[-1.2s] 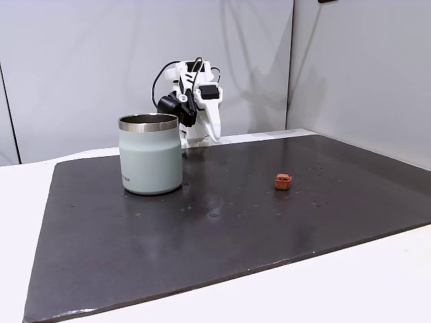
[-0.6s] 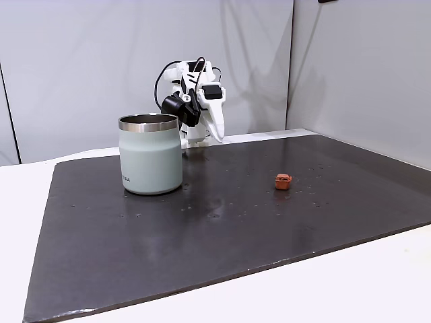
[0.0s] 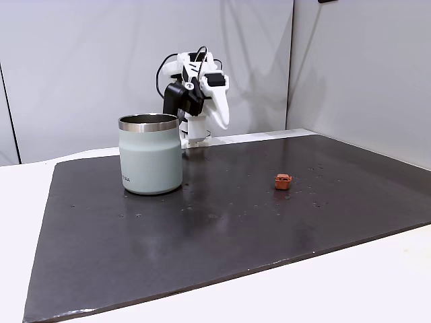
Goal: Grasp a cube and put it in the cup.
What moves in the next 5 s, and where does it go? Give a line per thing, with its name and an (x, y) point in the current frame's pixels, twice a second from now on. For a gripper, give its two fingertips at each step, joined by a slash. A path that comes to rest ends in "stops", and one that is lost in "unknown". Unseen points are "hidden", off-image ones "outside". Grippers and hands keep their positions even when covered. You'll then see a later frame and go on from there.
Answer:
gripper: (226, 131)/(226, 131) (237, 89)/(237, 89) (239, 60)/(239, 60) (261, 83)/(261, 83) (265, 94)/(265, 94) (254, 98)/(254, 98) (250, 116)/(250, 116) (264, 136)/(264, 136) (278, 150)/(278, 150) (282, 157)/(282, 157) (282, 163)/(302, 163)

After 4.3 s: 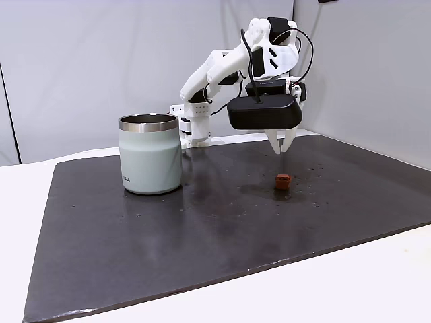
small orange-red cube: (283, 182) (281, 181) (280, 181) (278, 181) (275, 180) (278, 166) (286, 131) (279, 63) (208, 40) (137, 69) (141, 96)
gripper: (283, 154)/(283, 154) (283, 159)/(298, 158) (276, 172)/(296, 172) (267, 191)/(286, 194) (273, 189)/(291, 192) (273, 188)/(278, 189) (287, 134)/(293, 132) (284, 77)/(289, 74) (187, 45)/(189, 40) (120, 76)/(118, 73) (136, 105)/(135, 104)

